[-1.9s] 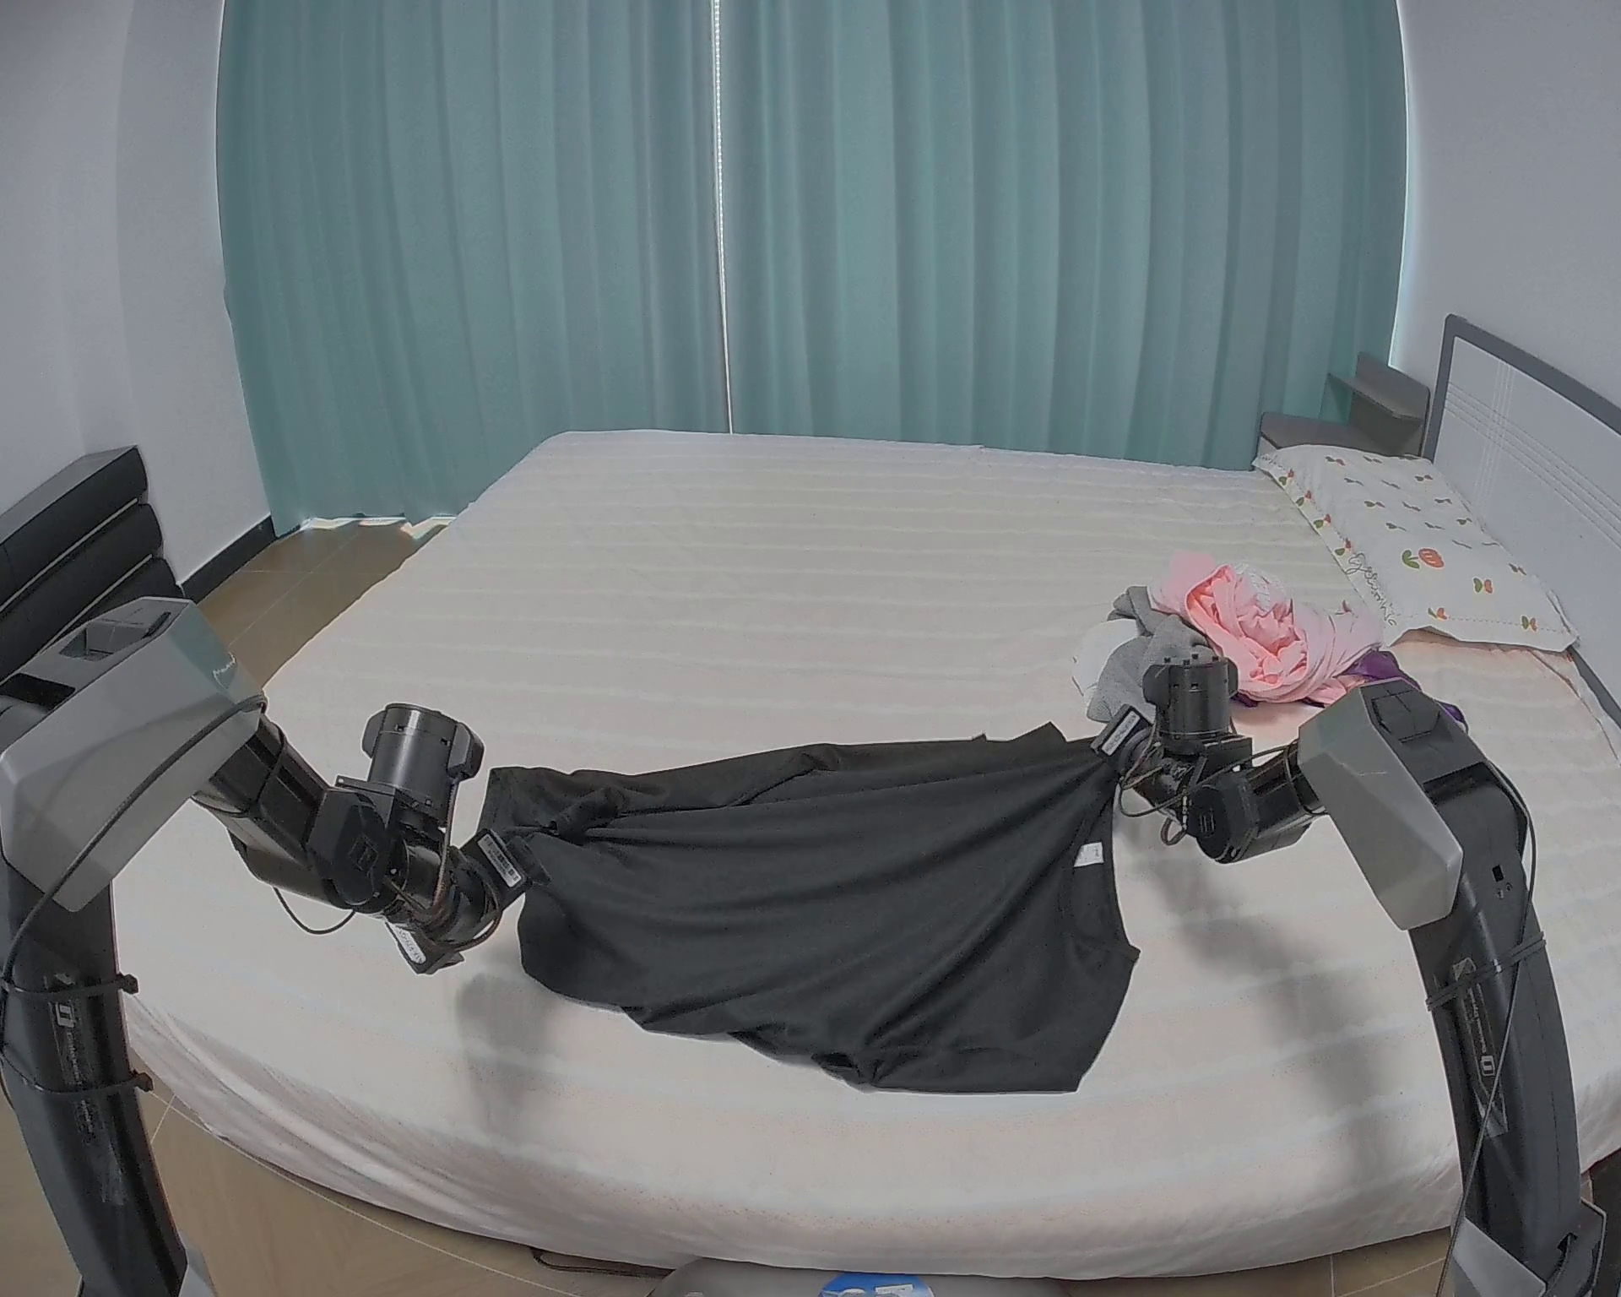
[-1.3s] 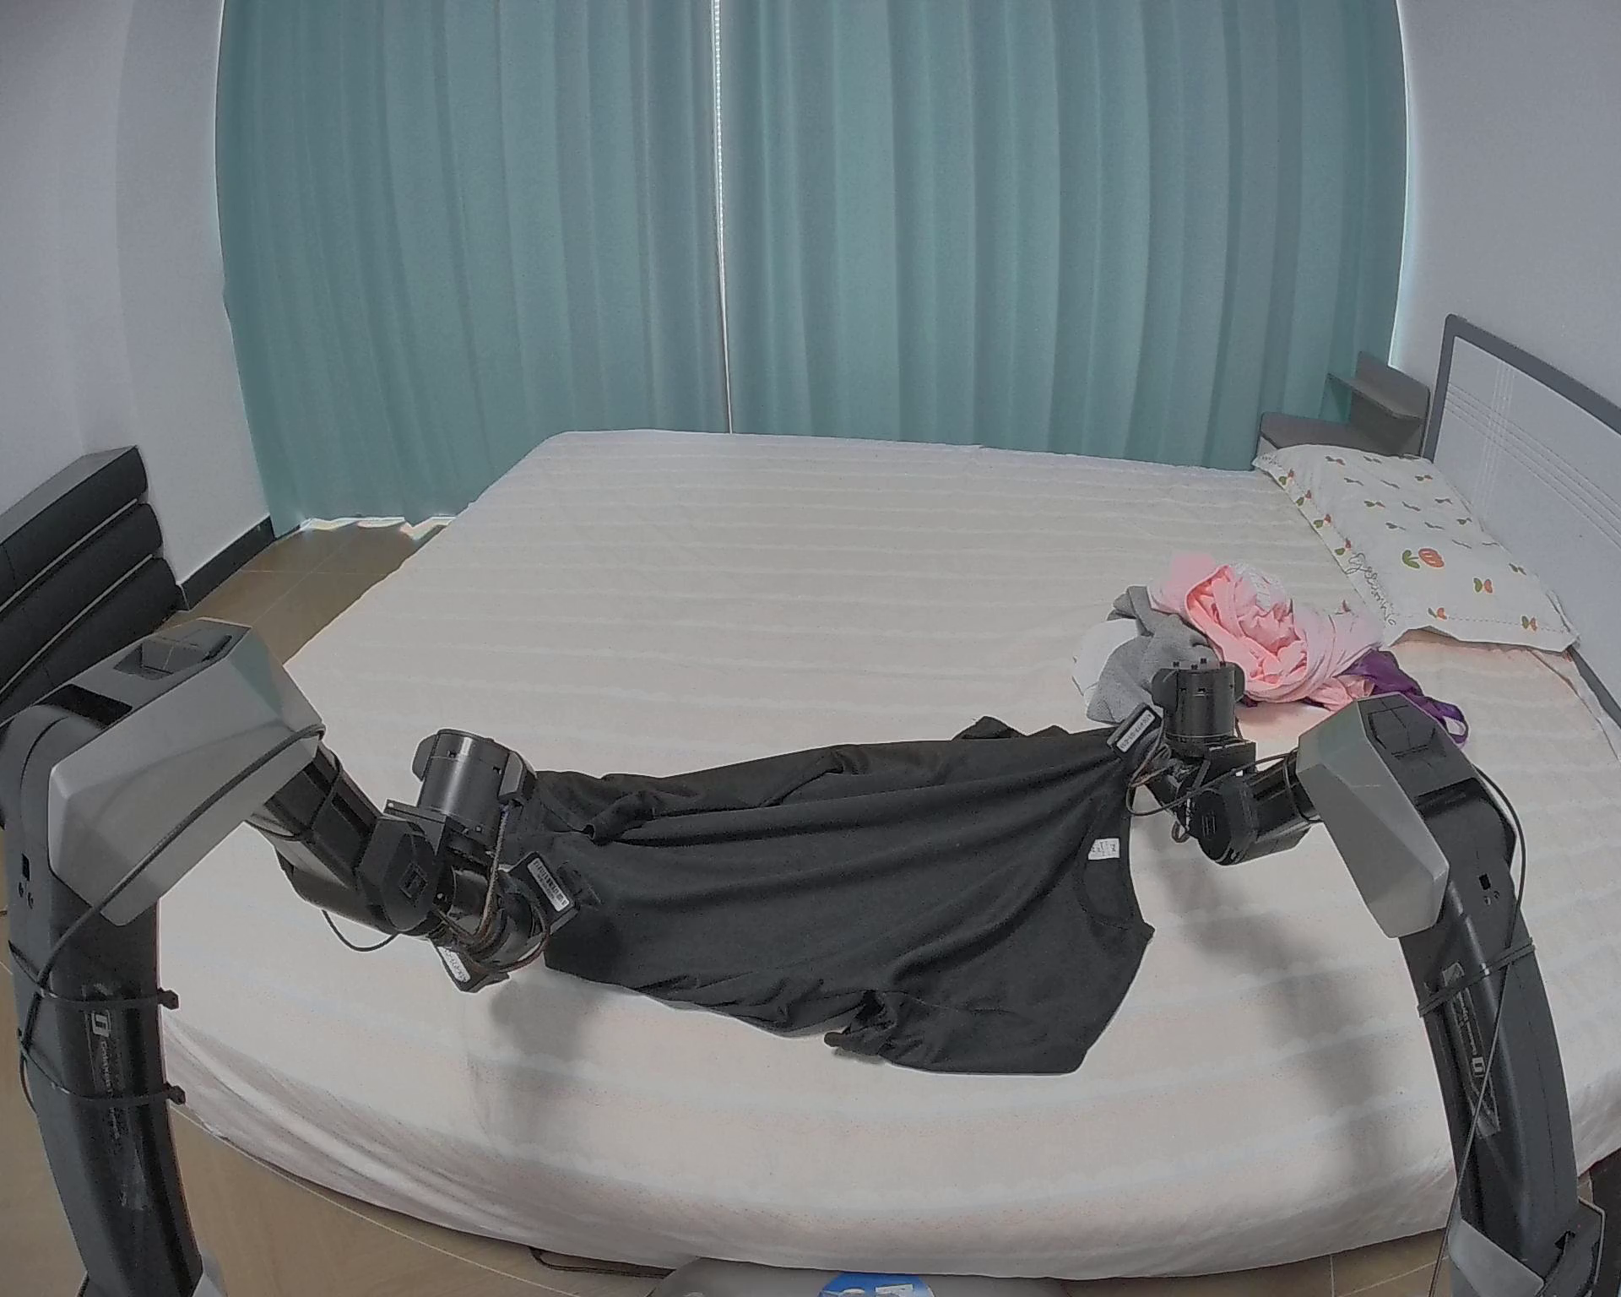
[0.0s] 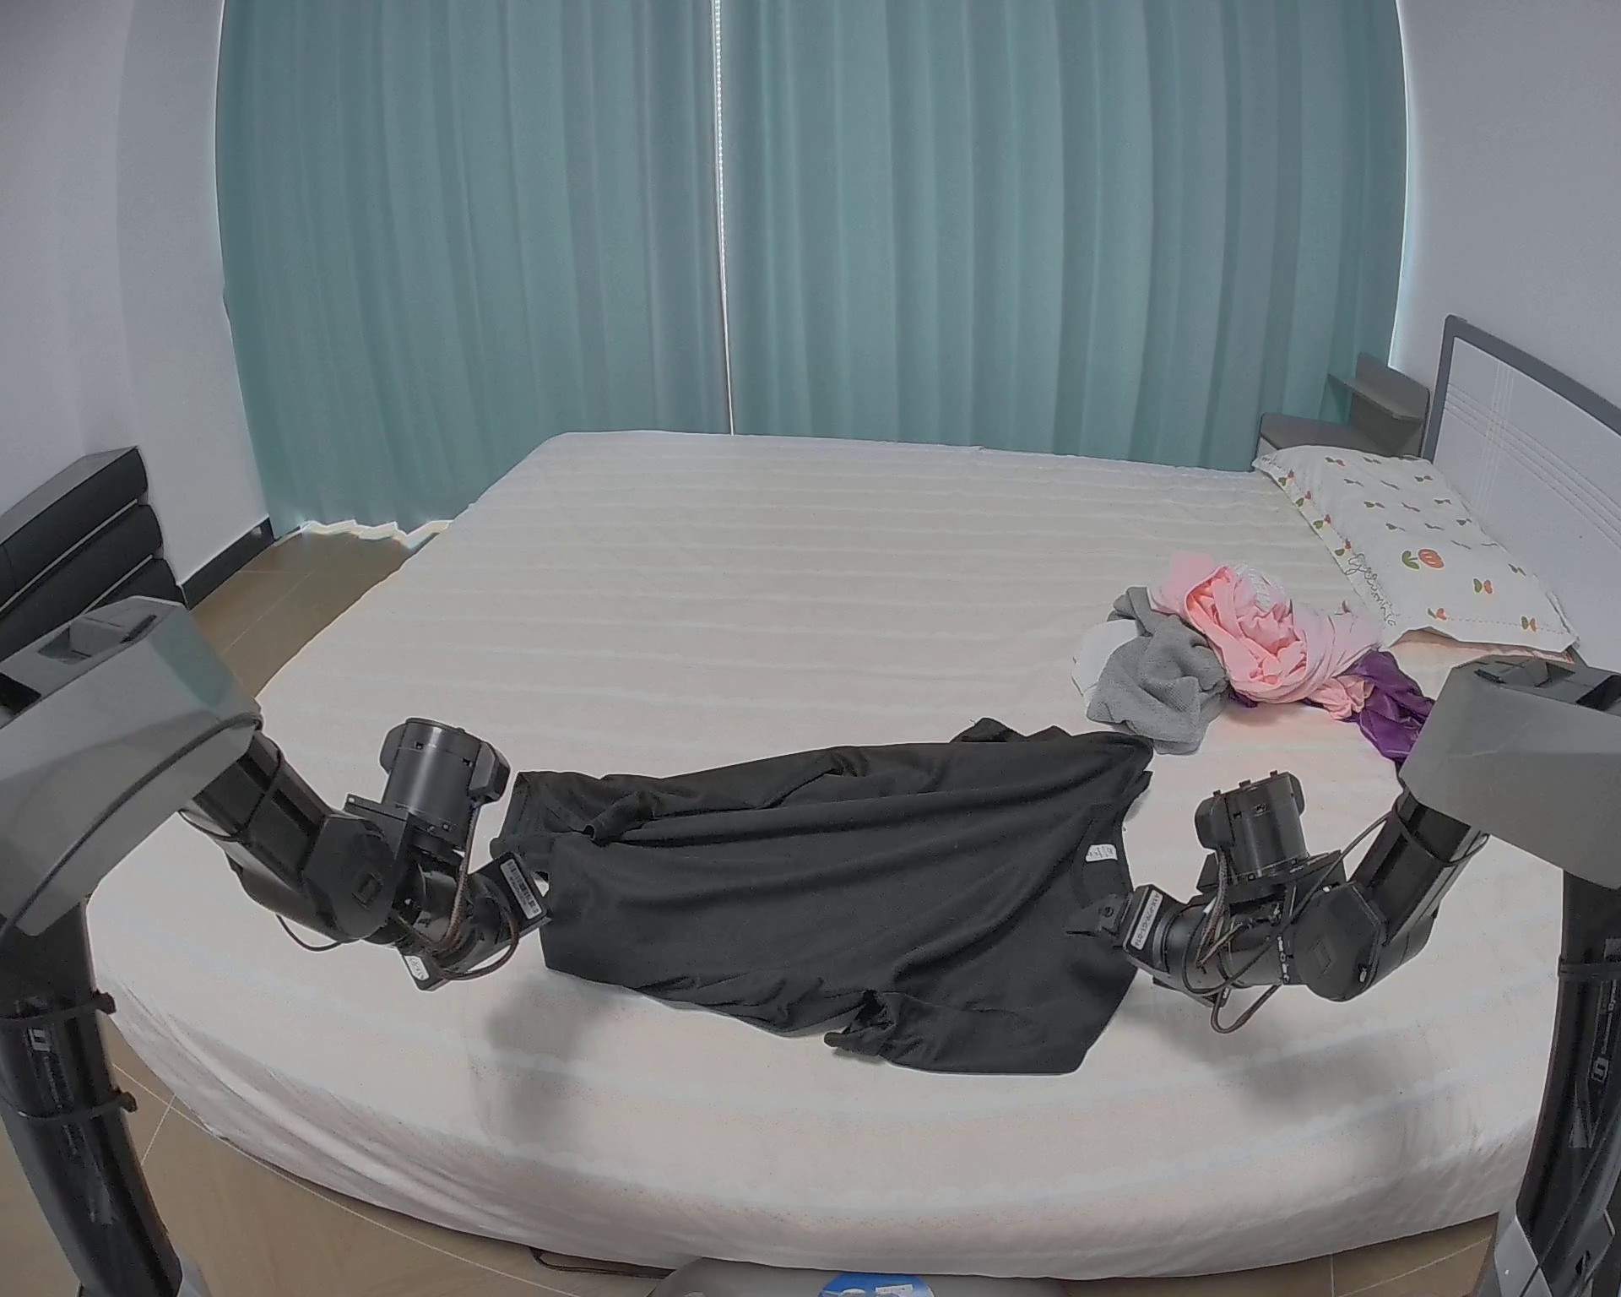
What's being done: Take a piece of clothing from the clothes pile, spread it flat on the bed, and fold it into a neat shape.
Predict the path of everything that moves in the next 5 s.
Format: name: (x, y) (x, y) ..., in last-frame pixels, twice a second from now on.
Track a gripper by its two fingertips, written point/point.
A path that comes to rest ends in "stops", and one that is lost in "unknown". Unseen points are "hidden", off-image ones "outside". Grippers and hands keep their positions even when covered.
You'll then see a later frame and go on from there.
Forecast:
black T-shirt: (846, 892) (846, 892) (840, 895) (833, 898) (826, 902) (821, 904) (820, 902) (817, 893) (811, 884) stops
robot's left gripper: (509, 935)/(515, 931) (486, 947)/(572, 894) (521, 945)/(600, 907) (528, 944)/(533, 941) (479, 973)/(485, 970) (472, 972)/(477, 969) (471, 972)/(477, 969) (470, 963)/(475, 960) (477, 936)/(482, 933) (477, 950)/(482, 947) (472, 963)/(477, 960)
robot's right gripper: (1076, 926)/(1159, 974) (1064, 944)/(1151, 990) (1061, 955)/(1150, 998) (1057, 971)/(1149, 1010) (1062, 983)/(1155, 1020) (1037, 985)/(1133, 1021) (1071, 1011)/(1084, 1015) (1098, 911)/(1103, 914) (1077, 844)/(1081, 848) (1029, 816)/(1103, 878) (984, 925)/(1073, 973)

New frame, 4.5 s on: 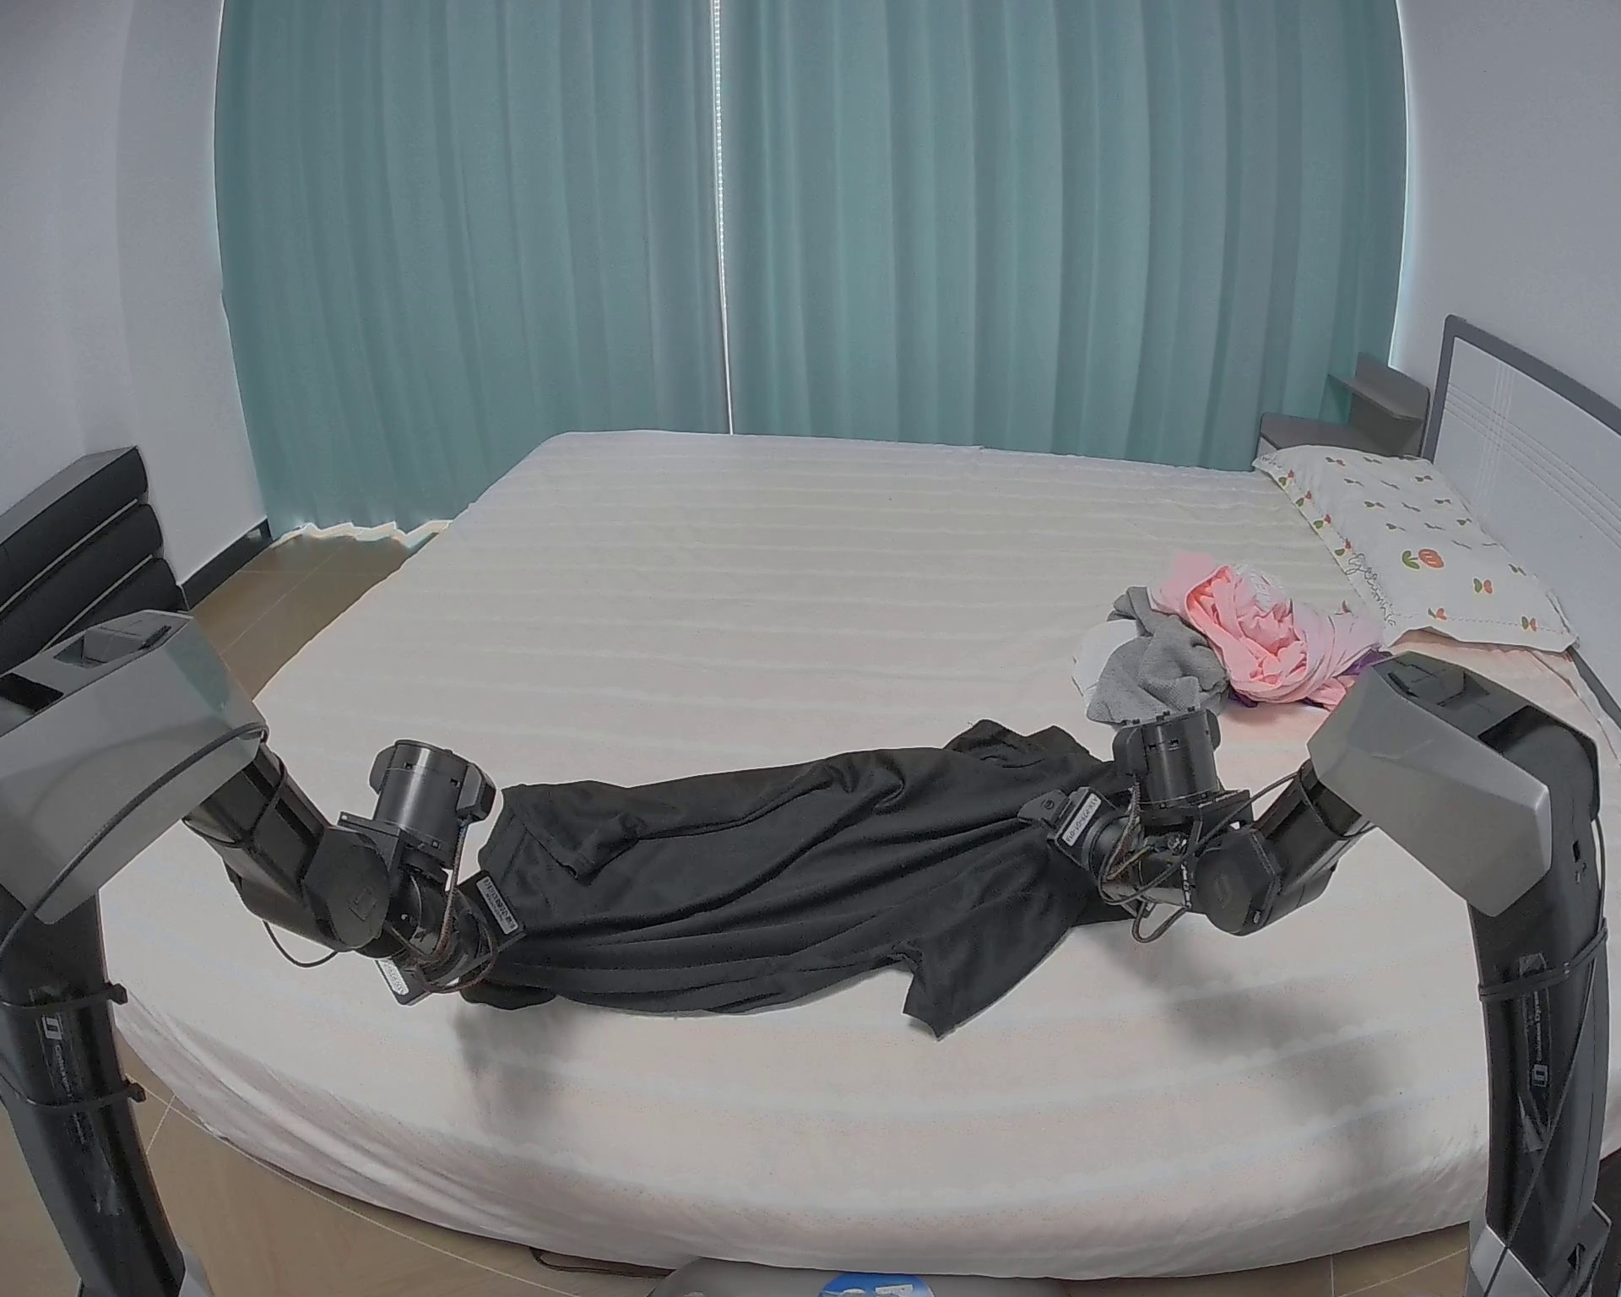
black T-shirt: (808, 879) (808, 879) (808, 879) (816, 886) (826, 900) (842, 942) (850, 971) (848, 975) (859, 974) stops
robot's left gripper: (477, 950)/(482, 947) (472, 963)/(477, 960) (472, 963)/(477, 960) (471, 965)/(476, 962) (461, 976)/(467, 973) (451, 1036)/(457, 1034) (457, 1065)/(463, 1063) (459, 1066)/(465, 1064) (463, 1069)/(469, 1067) (459, 1076)/(523, 1052) (453, 1071)/(557, 1012)
robot's right gripper: (1029, 816)/(1103, 878) (984, 925)/(1073, 973) (955, 928)/(1044, 974) (1007, 963)/(1012, 966) (1093, 990)/(1098, 992) (1187, 1076)/(1192, 1078) (1131, 1108)/(1209, 1118) (1100, 1052)/(1165, 1066) (1187, 1072)/(1193, 1074) (1185, 1084)/(1220, 1090) (1141, 1025)/(1225, 1068)

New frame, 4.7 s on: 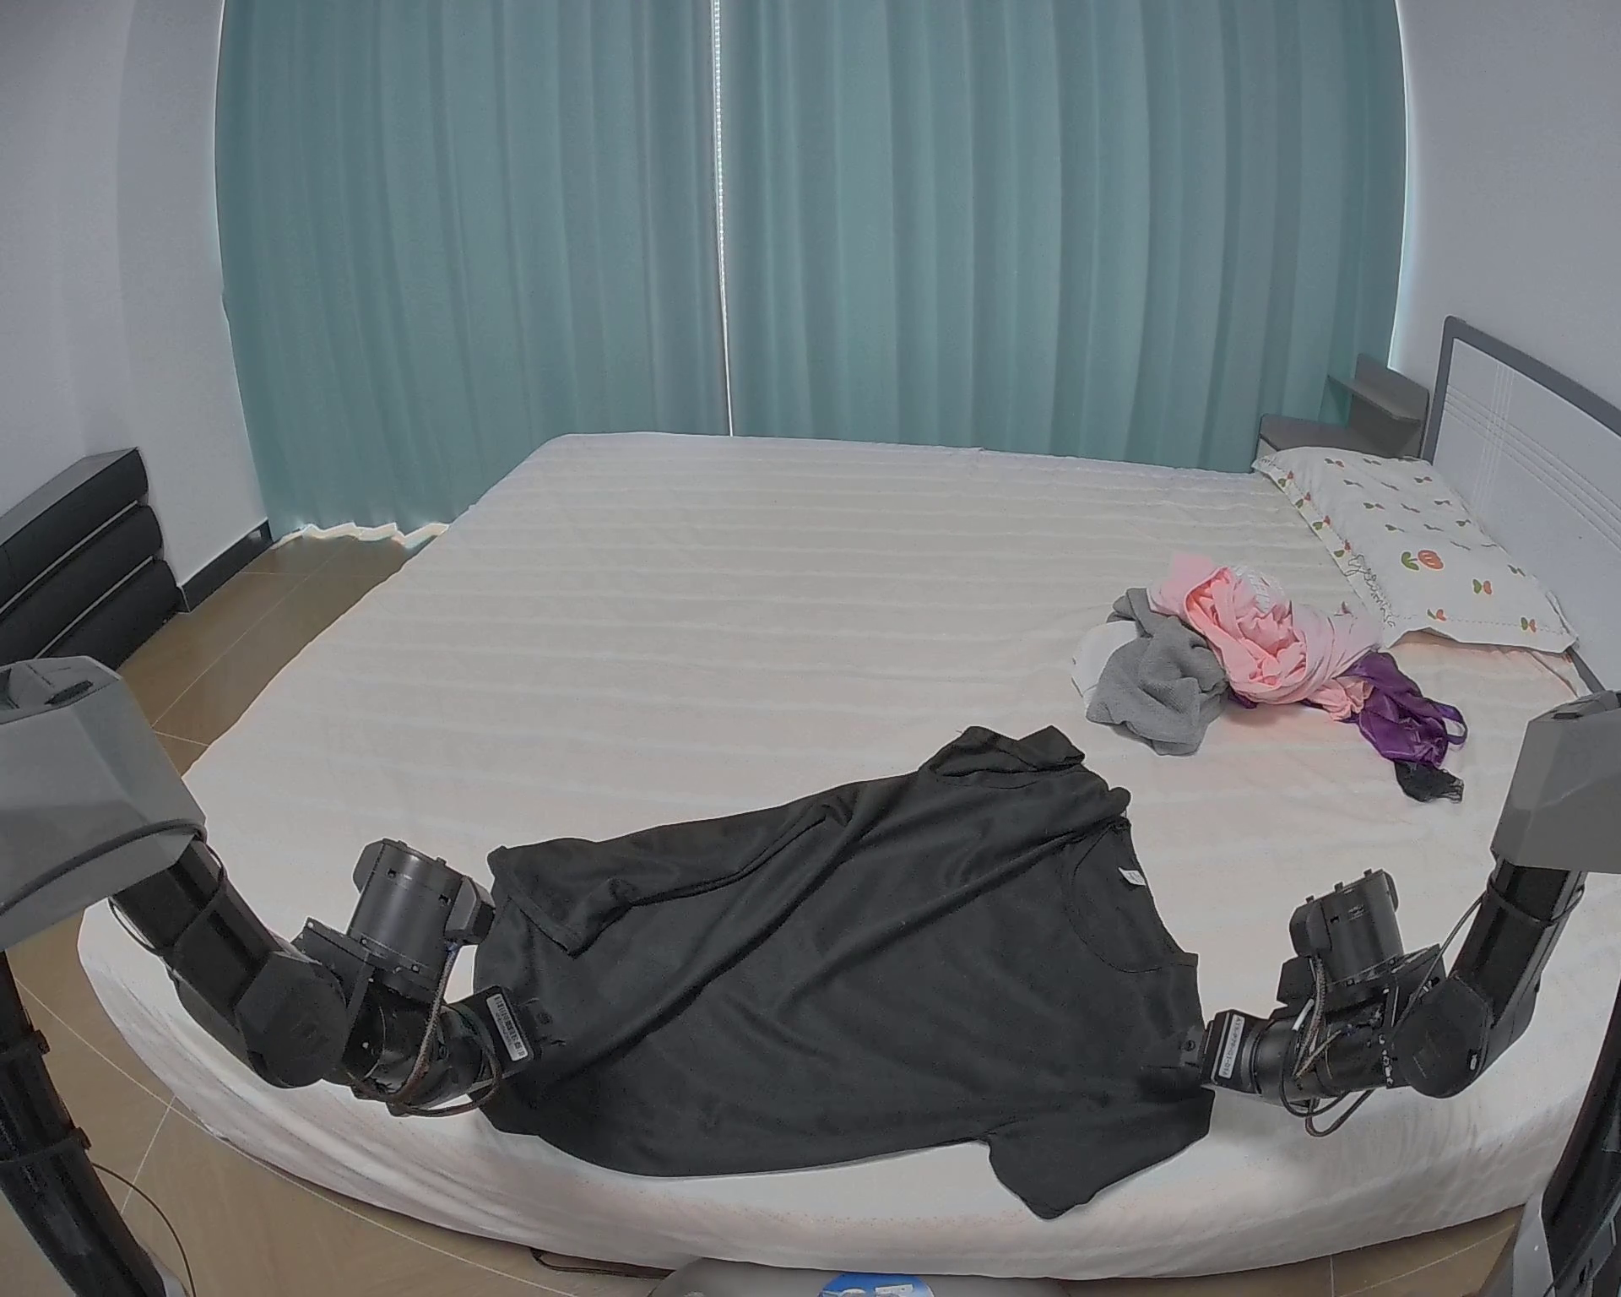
black T-shirt: (861, 983) (860, 983) (859, 983) (892, 986) (907, 988) (907, 988) (907, 988) (905, 986) (896, 976) (884, 958) (883, 957)
robot's left gripper: (447, 1080)/(557, 1033) (447, 1069)/(548, 1006) (448, 1059)/(537, 980) (441, 1050)/(527, 970) (474, 998)/(559, 917) (570, 923)/(659, 851) (582, 947)/(679, 893) (619, 904)/(632, 896) (590, 744)/(595, 740) (564, 711)/(568, 707) (556, 722)/(560, 719)
robot's right gripper: (1150, 1059)/(1240, 1084) (1142, 1003)/(1217, 1058) (1145, 1006)/(1219, 1061) (1144, 1001)/(1219, 1057) (1145, 1000)/(1220, 1056) (1145, 1005)/(1219, 1060) (1144, 1012)/(1219, 1067) (1144, 1016)/(1219, 1070) (1142, 1017)/(1217, 1071) (1125, 905)/(1196, 965) (1086, 778)/(1154, 843)

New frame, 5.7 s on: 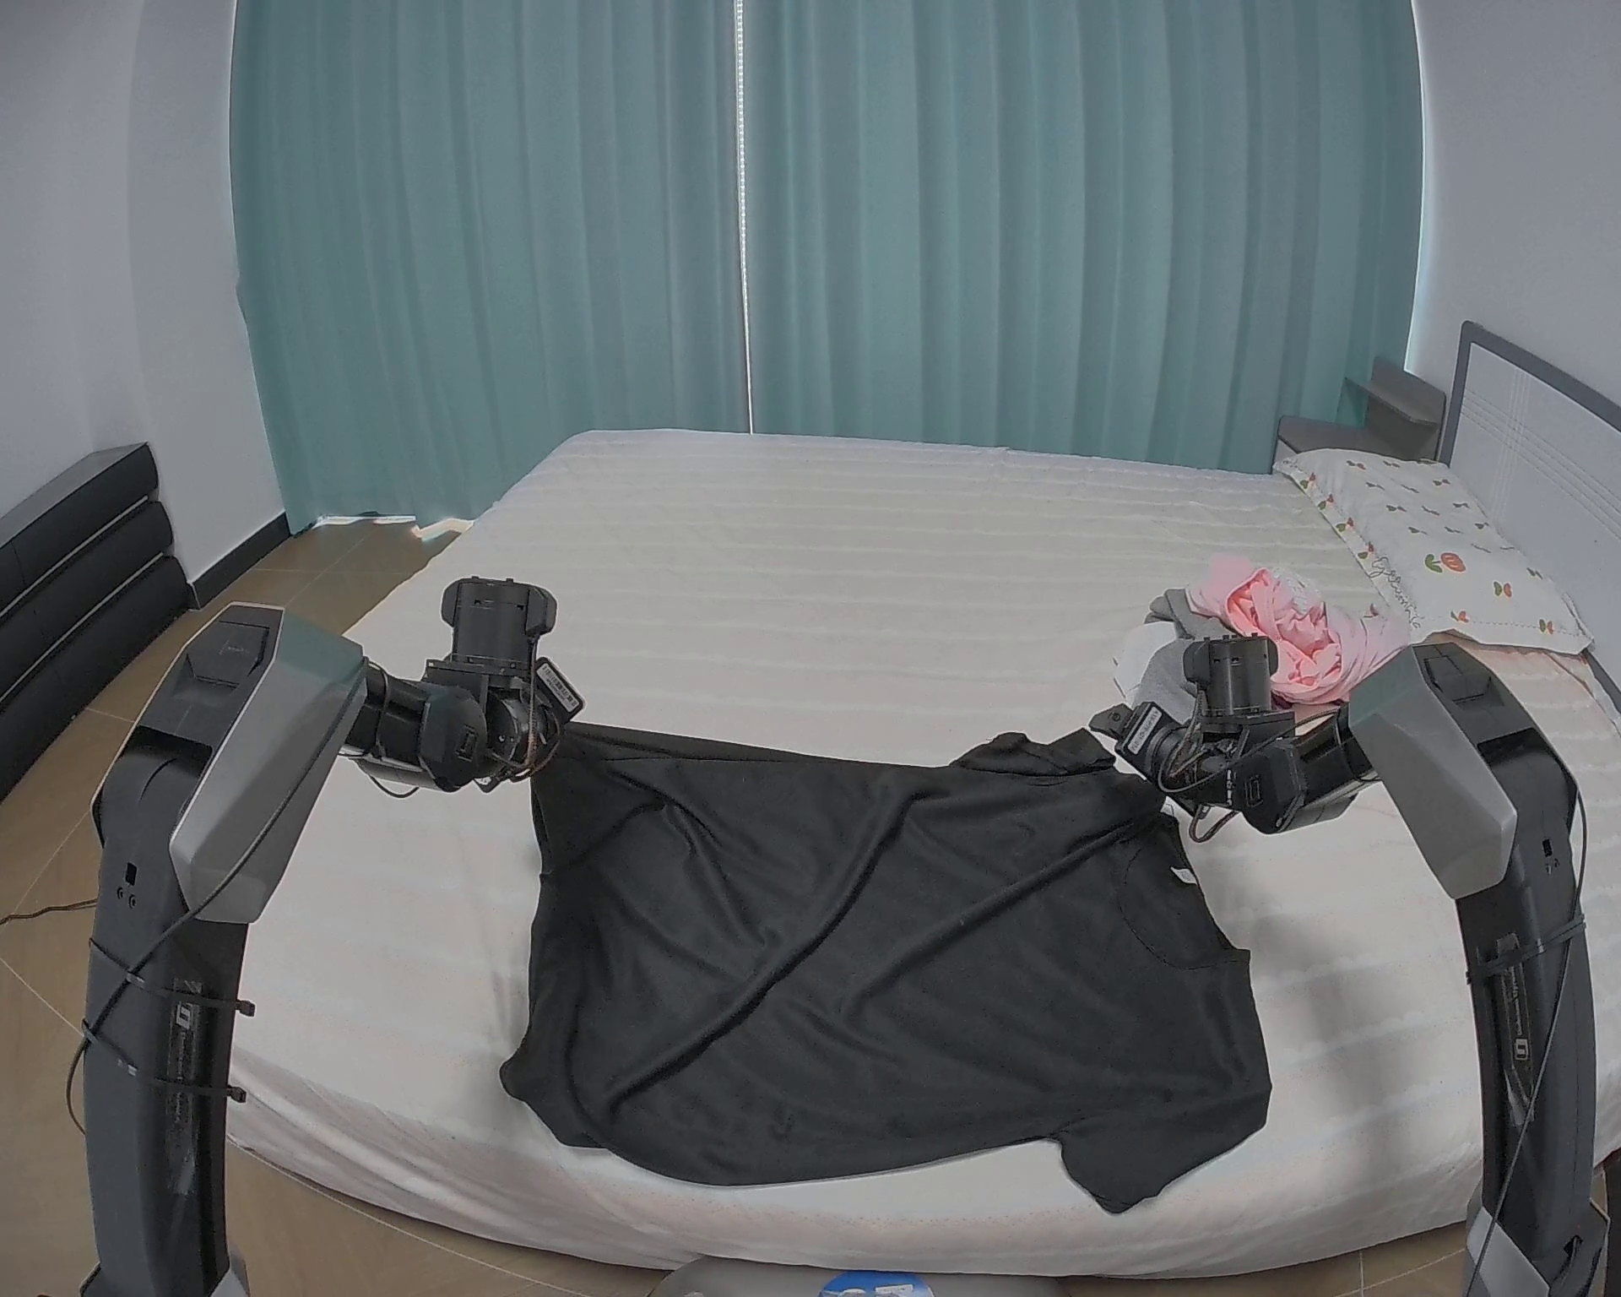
black T-shirt: (879, 955) (865, 959) (856, 966) (855, 959) (867, 919) (880, 912) (888, 935) (892, 942) (892, 942) (892, 918) (892, 899)
robot's left gripper: (528, 720)/(533, 716) (476, 718)/(480, 714) (471, 750)/(475, 746) (473, 747)/(477, 743) (485, 692)/(489, 688) (530, 683)/(534, 679) (544, 738)/(559, 724) (496, 795)/(572, 728) (460, 931)/(548, 856) (478, 1023)/(561, 934) (499, 1038)/(583, 960)
robot's right gripper: (1096, 728)/(1164, 784) (1077, 721)/(1145, 774) (1054, 756)/(1101, 787) (1103, 746)/(1107, 749) (1173, 689)/(1177, 693) (1197, 690)/(1200, 694) (1159, 740)/(1180, 763) (1156, 734)/(1215, 801) (1176, 834)/(1240, 905) (1171, 894)/(1225, 974) (1165, 935)/(1223, 1011)

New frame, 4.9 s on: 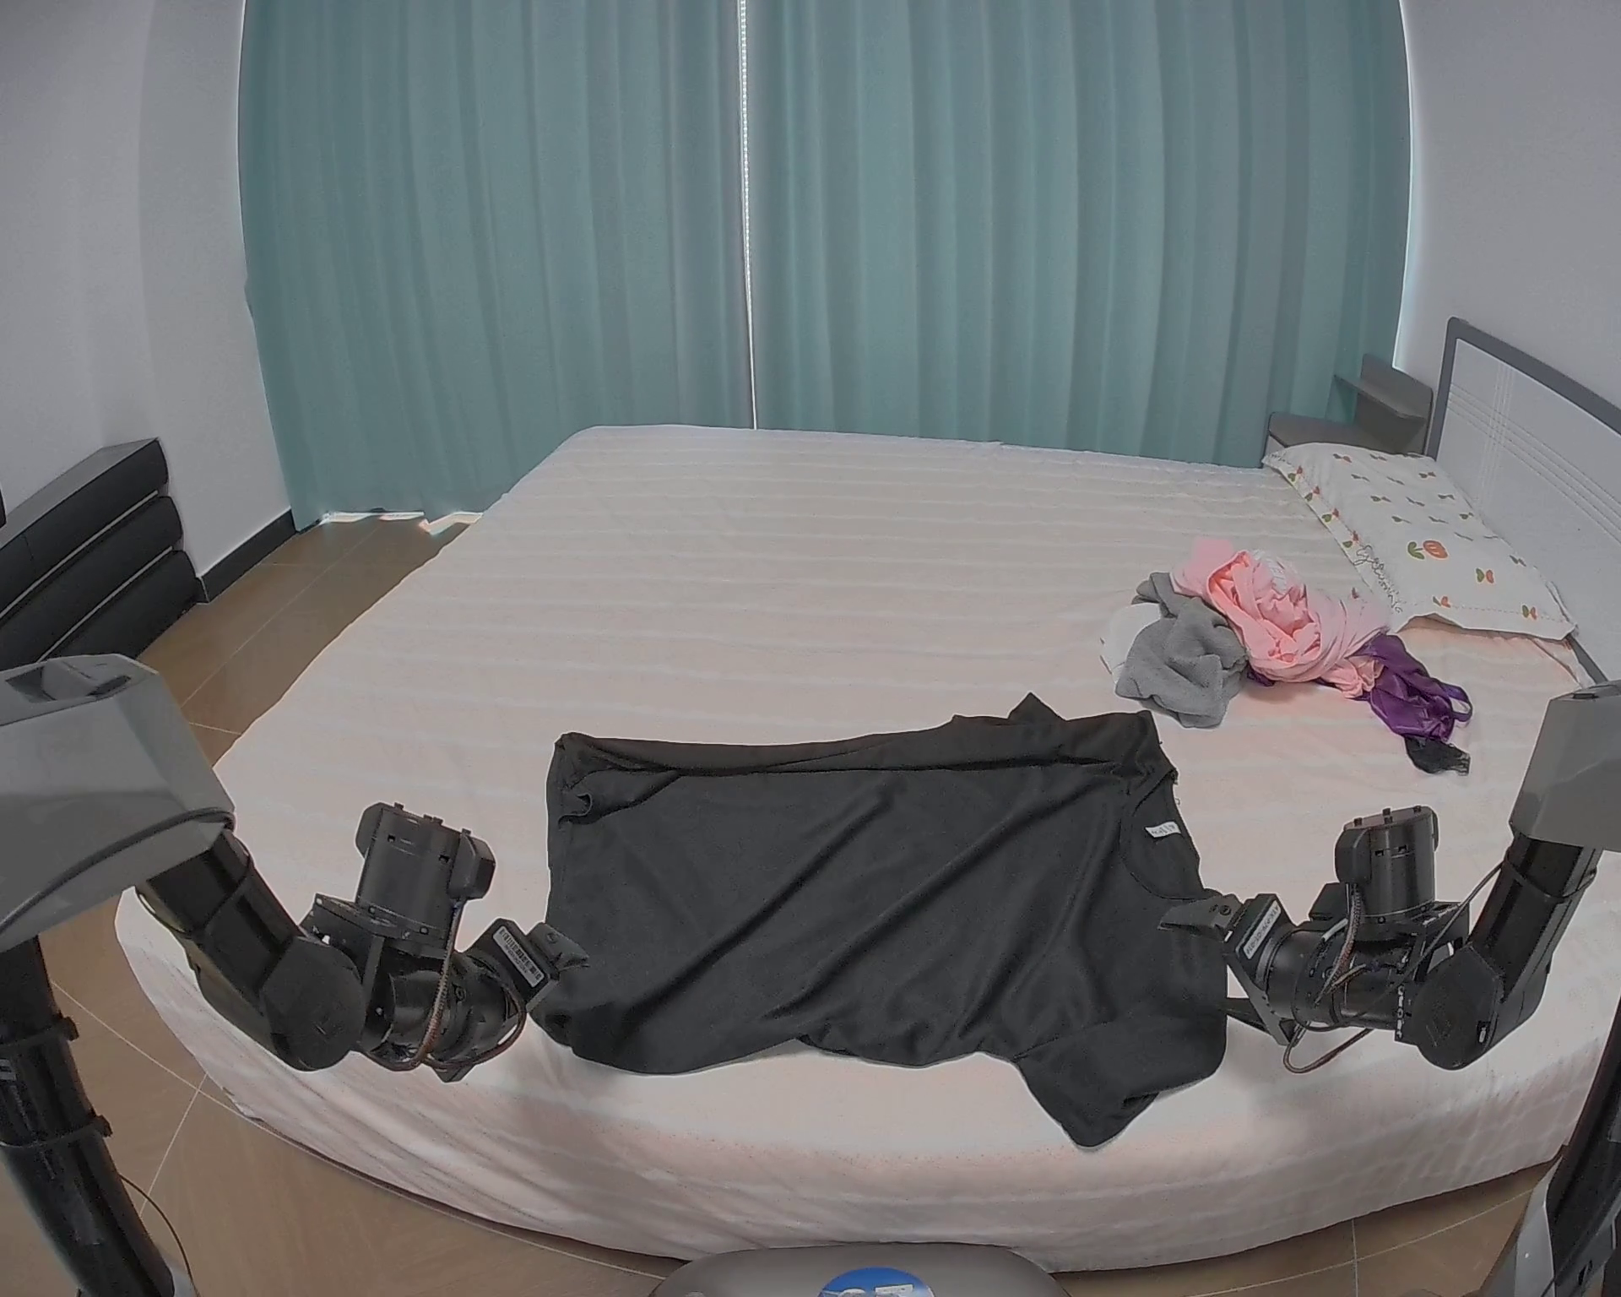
black T-shirt: (892, 899) (892, 899) (890, 898) (887, 897) (878, 878) (868, 855) (872, 854) stops
robot's left gripper: (495, 1038)/(578, 955) (503, 1049)/(585, 973) (497, 1053)/(578, 976) (494, 1053)/(575, 976) (500, 1052)/(588, 983) (518, 1040)/(610, 976) (543, 1023)/(635, 961) (581, 1021)/(677, 963) (625, 1009)/(630, 1006) (510, 992)/(516, 989) (444, 966)/(449, 963)
robot's right gripper: (1169, 921)/(1223, 1001) (1147, 1000)/(1225, 1053) (1125, 1036)/(1211, 1081) (1147, 1069)/(1152, 1071) (1172, 907)/(1175, 911) (1214, 792)/(1218, 797) (1214, 787)/(1217, 792) (1235, 770)/(1237, 774) (1235, 779)/(1238, 784) (1236, 804)/(1239, 809) (1230, 922)/(1233, 925)

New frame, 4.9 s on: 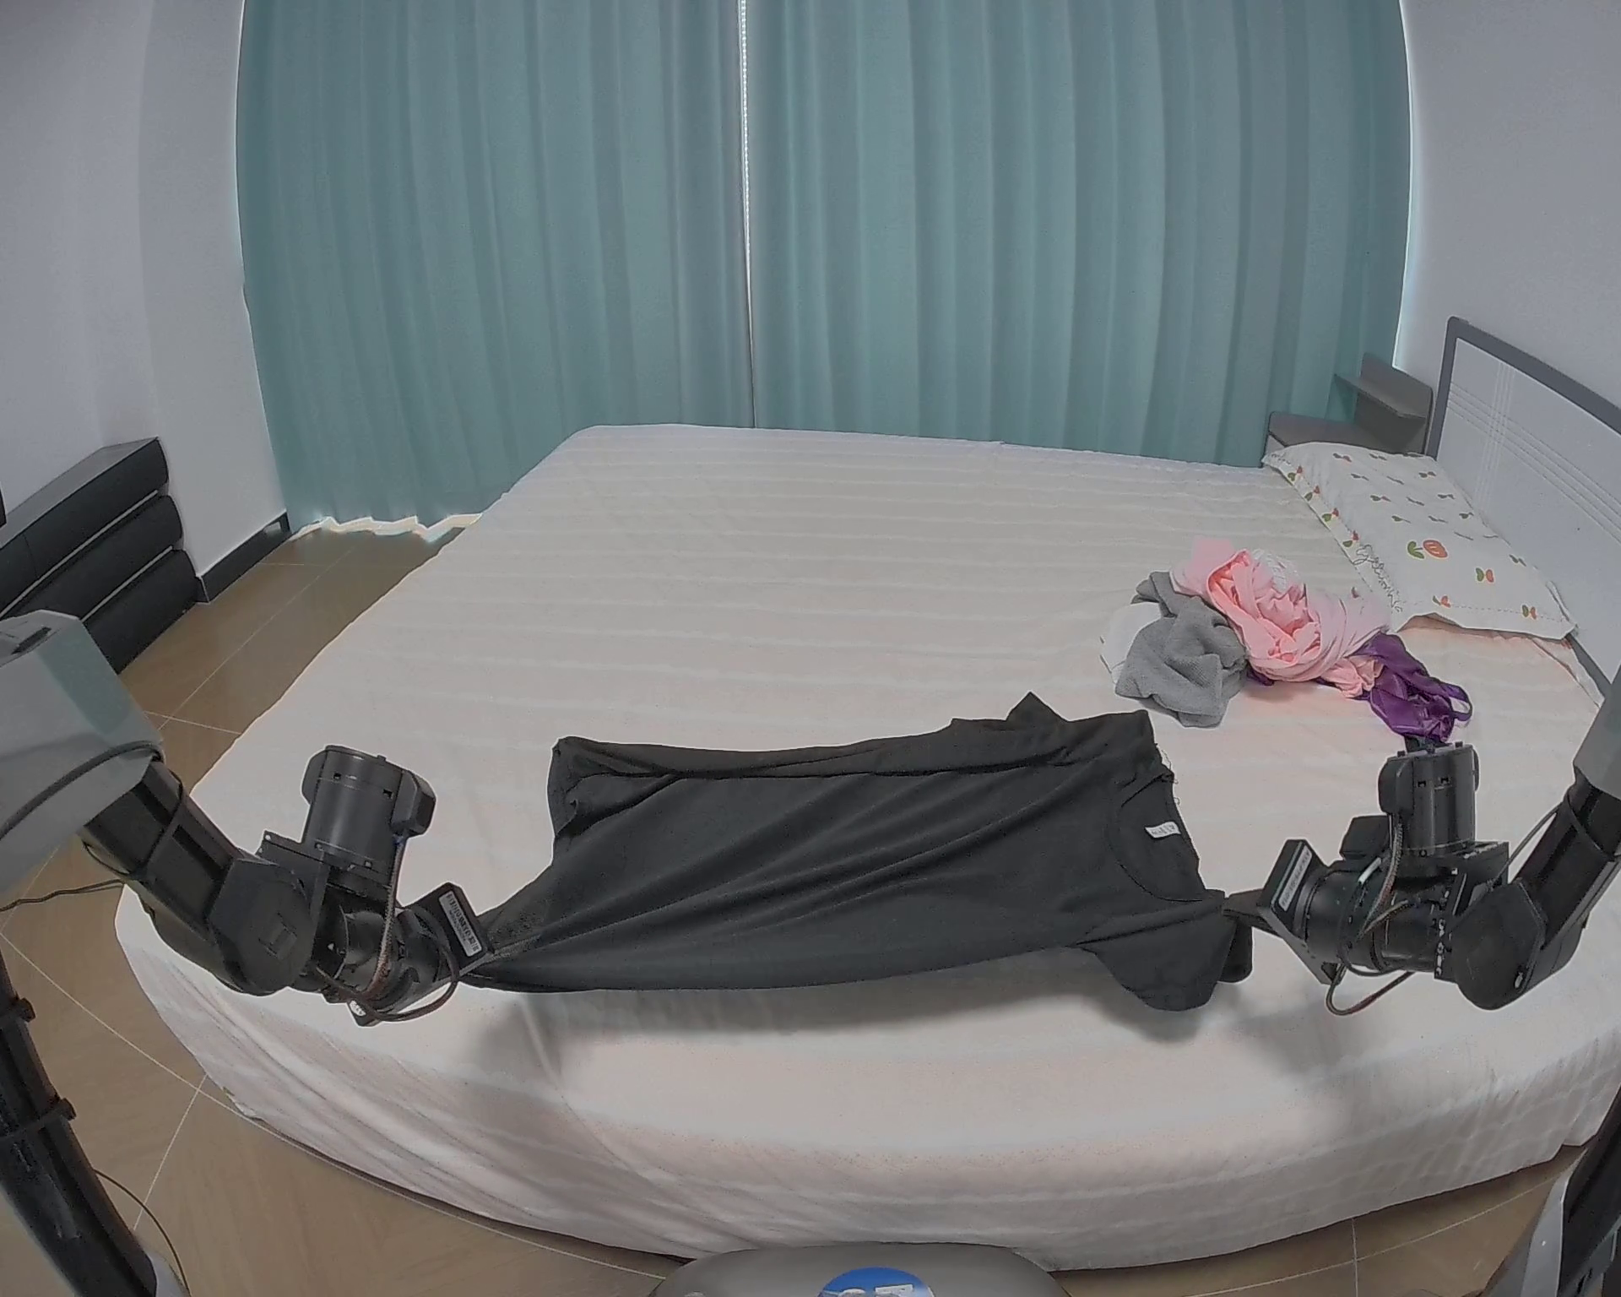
black T-shirt: (876, 859) (887, 904) (881, 922) (881, 922) (875, 907) (867, 888) stops
robot's left gripper: (452, 963)/(457, 959) (428, 1006)/(434, 1003) (443, 1056)/(449, 1053) (446, 1050)/(452, 1048) (446, 1019)/(451, 1016) (429, 935)/(434, 932) (433, 943)/(439, 940) (432, 965)/(437, 962) (426, 975)/(431, 972) (435, 984)/(441, 981) (439, 987)/(445, 984)
robot's right gripper: (1231, 905)/(1234, 909) (1203, 1047)/(1208, 1048) (1144, 1061)/(1224, 1086) (1172, 997)/(1249, 1031) (1203, 970)/(1208, 973) (1187, 896)/(1191, 898) (1156, 884)/(1180, 900) (1147, 921)/(1224, 967) (1140, 1024)/(1225, 1050) (1116, 1013)/(1198, 1047) (1098, 1002)/(1180, 1037)

